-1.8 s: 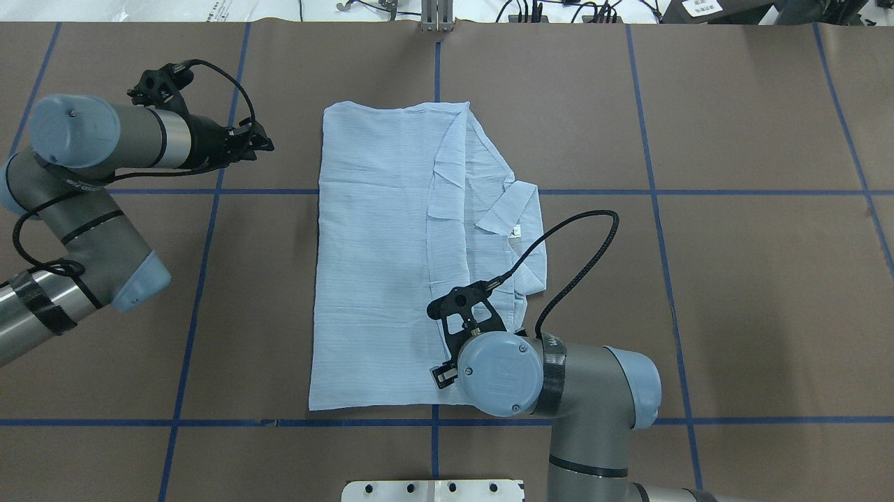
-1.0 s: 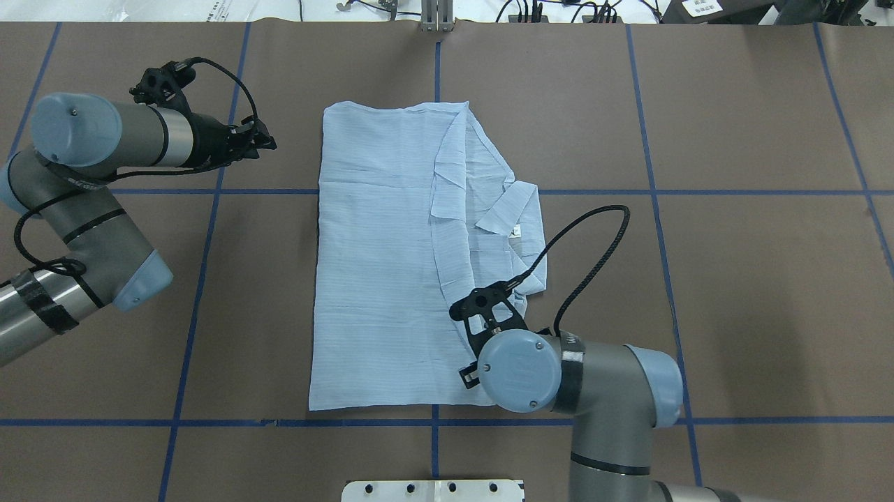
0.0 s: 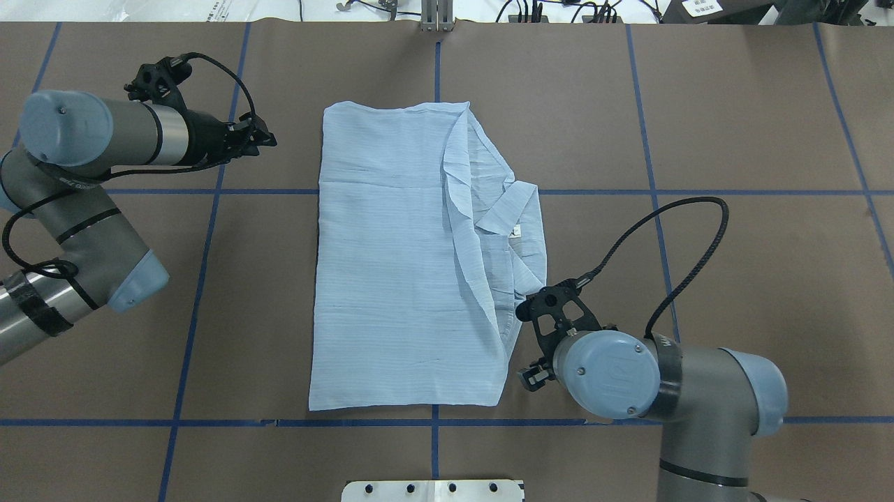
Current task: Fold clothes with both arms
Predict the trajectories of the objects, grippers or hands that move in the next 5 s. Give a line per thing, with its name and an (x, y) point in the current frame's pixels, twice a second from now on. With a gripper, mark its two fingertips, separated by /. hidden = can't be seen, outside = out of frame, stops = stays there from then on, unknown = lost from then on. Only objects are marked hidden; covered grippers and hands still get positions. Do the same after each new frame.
robot's left gripper: (257, 150)/(273, 141) (236, 164)/(252, 156) stops
robot's right gripper: (537, 365)/(585, 340) (490, 337)/(538, 314) (501, 314)/(548, 292) (534, 305)/(582, 284) (506, 305)/(560, 301) (469, 332)/(517, 360) (469, 345)/(504, 388) (470, 355)/(502, 399) (470, 361)/(501, 403) (470, 362)/(499, 401) (474, 370)/(495, 397)

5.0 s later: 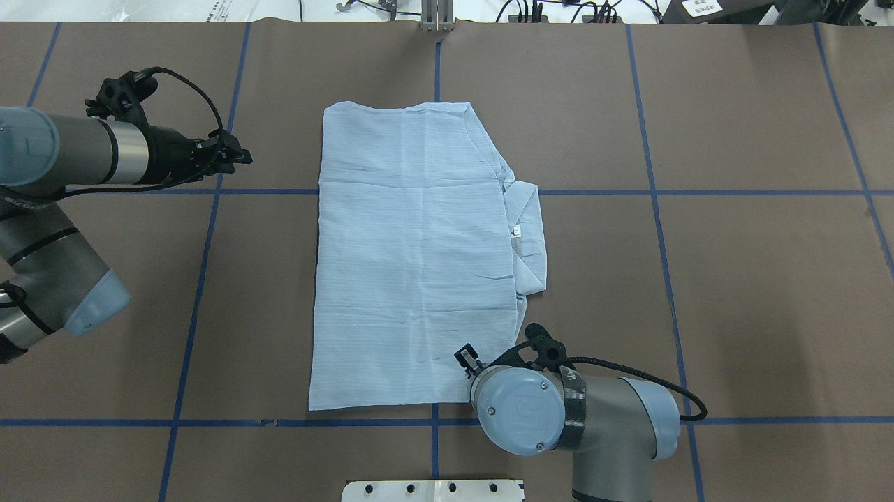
robot's left gripper: (234, 166)/(250, 158) (234, 166)/(250, 157) (234, 166)/(250, 157) (234, 165)/(250, 156) (249, 181)/(265, 169) (280, 286)/(296, 271) (296, 366)/(313, 348) (311, 398)/(329, 380) (312, 414)/(332, 395) (316, 424)/(336, 406) (329, 417)/(332, 414)
robot's right gripper: (474, 369)/(495, 397) (474, 372)/(495, 398) (477, 377)/(490, 394) (483, 383)/(483, 384) (483, 376)/(484, 377) (486, 374)/(487, 375) (489, 376)/(490, 377) stops

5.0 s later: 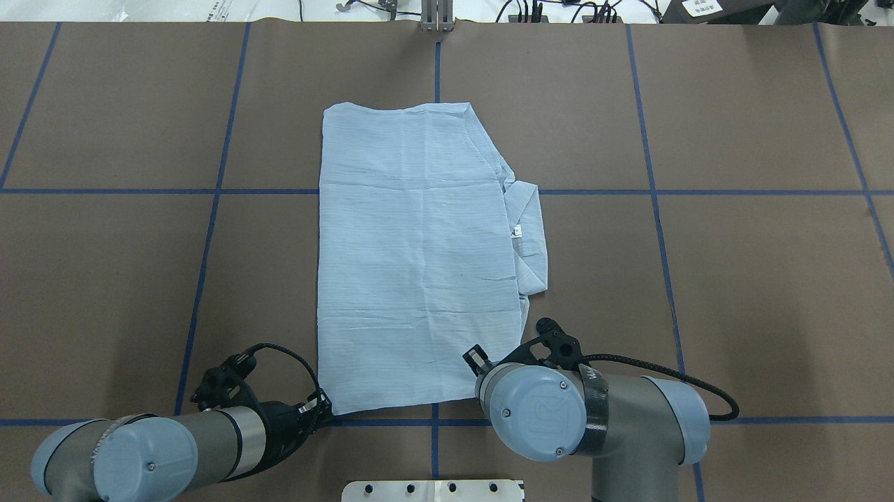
light blue shirt: (419, 255) (424, 267) (429, 280) (430, 272) (429, 258) (429, 244) (429, 232) (429, 224) (429, 217) (428, 209) (427, 206)
robot's left gripper: (327, 418)/(333, 413) (335, 411)/(335, 411) (341, 417)/(341, 417) (348, 422)/(348, 422) (351, 331)/(351, 331) (348, 239)/(348, 239) (340, 181)/(340, 181) (342, 154)/(342, 154) (338, 142)/(338, 142) (336, 137)/(336, 137) (315, 130)/(330, 118)
robot's right gripper: (490, 381)/(491, 382) (490, 382)/(491, 383) (493, 400)/(494, 401) (503, 404)/(504, 405) (500, 326)/(501, 326) (492, 245)/(492, 246) (479, 186)/(480, 187) (470, 154)/(471, 155) (471, 143)/(471, 144) (470, 139)/(471, 140) (467, 108)/(487, 124)

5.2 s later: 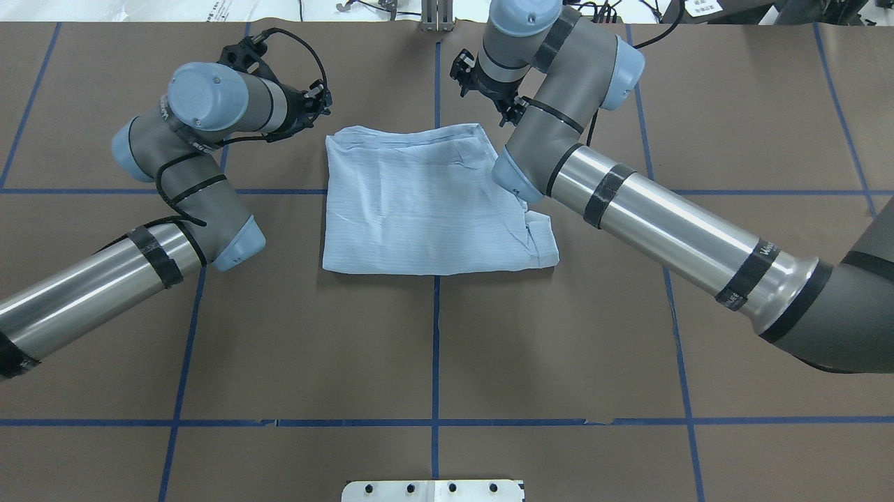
robot's left gripper: (311, 123)/(327, 111) (281, 121)/(299, 114) (180, 106)/(199, 106) (14, 101)/(49, 113) outside outside outside outside stops
robot's right gripper: (468, 96)/(501, 121) (522, 95)/(564, 119) (649, 97)/(697, 111) (803, 117)/(854, 124) (892, 159)/outside outside outside outside outside stops

